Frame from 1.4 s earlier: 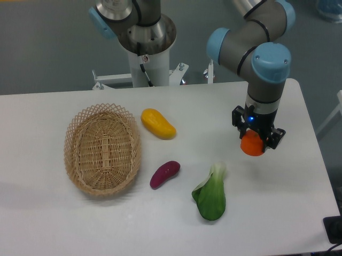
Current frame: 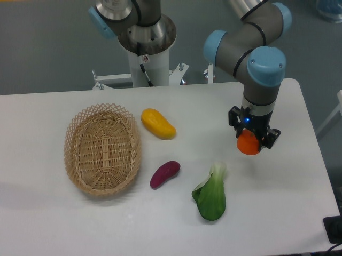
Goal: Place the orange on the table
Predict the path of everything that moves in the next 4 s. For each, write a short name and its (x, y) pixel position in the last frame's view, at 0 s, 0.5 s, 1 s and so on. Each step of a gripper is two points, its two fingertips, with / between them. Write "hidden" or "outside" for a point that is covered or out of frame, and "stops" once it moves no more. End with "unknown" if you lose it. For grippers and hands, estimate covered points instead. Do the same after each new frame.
orange: (249, 142) (241, 141) (225, 137) (205, 132) (200, 131) (195, 131) (190, 130) stops
gripper: (255, 147)/(244, 141) (248, 147)/(237, 140) (232, 141)/(222, 134) (208, 137)/(199, 130) (198, 132)/(186, 120) (207, 136)/(188, 117) (246, 143)/(222, 127) (285, 151)/(257, 136) (296, 157)/(267, 142)

